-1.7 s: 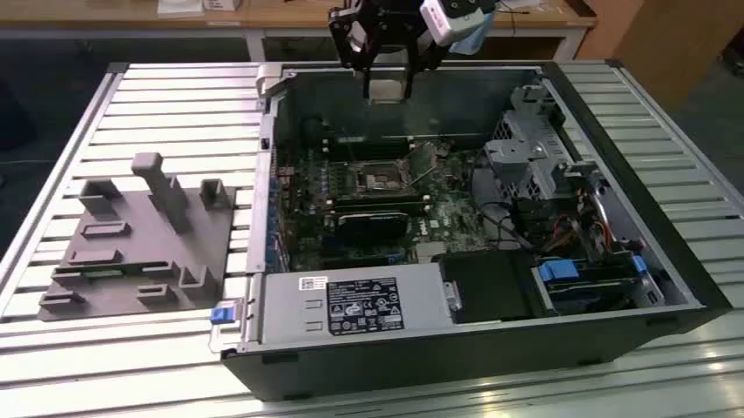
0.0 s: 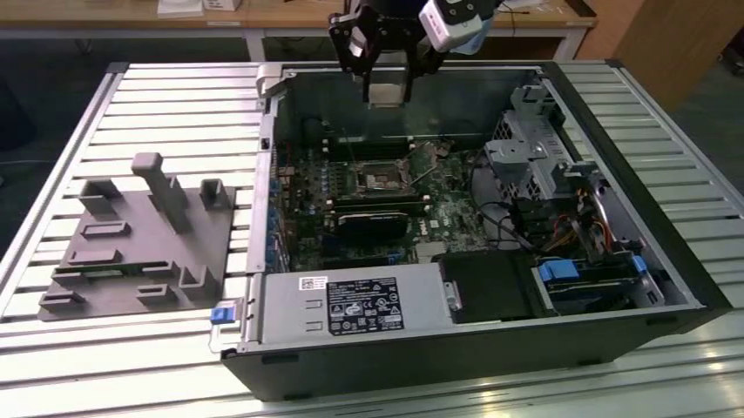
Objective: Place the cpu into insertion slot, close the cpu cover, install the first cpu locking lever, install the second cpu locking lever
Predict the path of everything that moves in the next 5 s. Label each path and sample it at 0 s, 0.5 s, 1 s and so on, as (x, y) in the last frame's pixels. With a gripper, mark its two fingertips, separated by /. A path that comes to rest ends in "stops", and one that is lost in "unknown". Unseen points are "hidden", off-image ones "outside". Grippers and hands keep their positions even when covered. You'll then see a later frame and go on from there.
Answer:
silver cpu chip: (386, 94) (385, 100) (385, 107) (384, 111) (384, 115) (383, 119) (383, 122) (382, 126) (382, 129) stops
gripper: (403, 106)/(369, 106) (402, 111)/(369, 111) (401, 116)/(369, 117) (401, 121)/(368, 121) (400, 125)/(368, 125) (400, 128)/(368, 129) (399, 132)/(368, 132) (399, 134)/(368, 135) (398, 137)/(368, 137) stops

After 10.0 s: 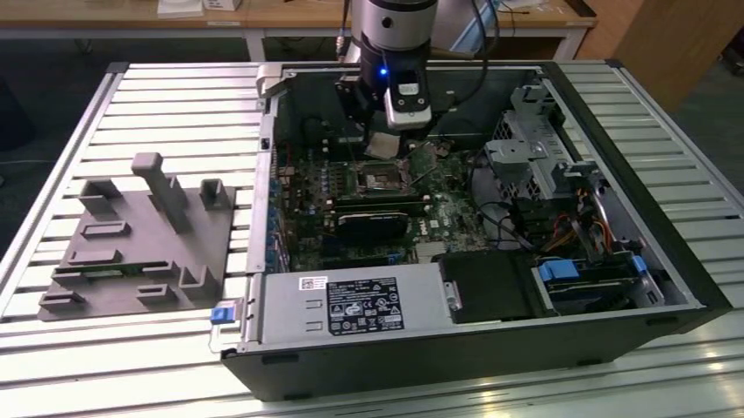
gripper: (400, 157)/(372, 149) (401, 159)/(374, 149) (401, 160)/(375, 149) (401, 162)/(376, 149) (401, 164)/(378, 149) (401, 166)/(379, 150) (401, 168)/(381, 151) (401, 169)/(383, 151) (400, 171)/(384, 152) stops

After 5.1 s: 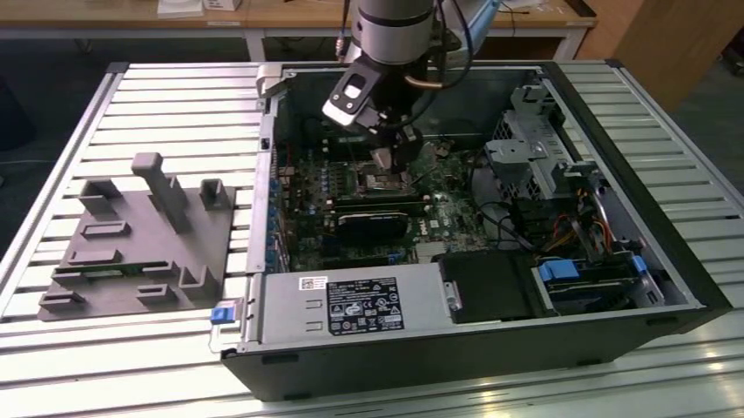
silver cpu chip: (388, 158) (389, 160) (389, 162) (389, 164) (389, 167) (389, 169) (389, 171) stops
gripper: (399, 176)/(388, 155) (398, 178)/(390, 157) (396, 180)/(392, 158) (396, 182)/(392, 161) (395, 186)/(391, 164) (395, 188)/(391, 166) (395, 189)/(390, 168) (394, 189)/(388, 168) stops

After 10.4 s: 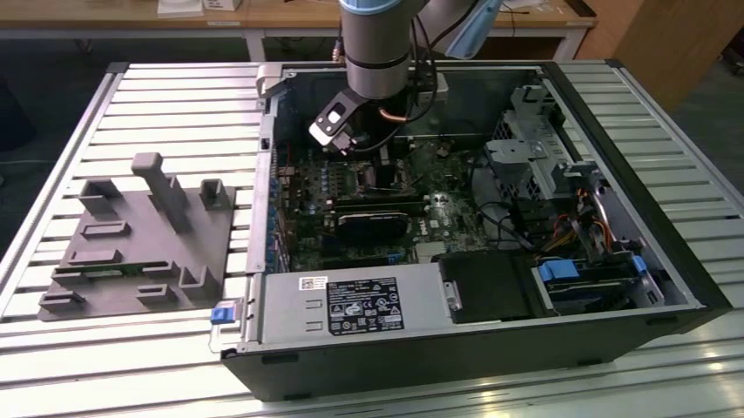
gripper: (384, 193)/(380, 173) (384, 193)/(380, 173) (384, 194)/(380, 172) (384, 194)/(380, 171) (384, 192)/(380, 169) (385, 189)/(381, 166) (385, 189)/(381, 165) (384, 186)/(381, 169) (383, 182)/(382, 174) stops

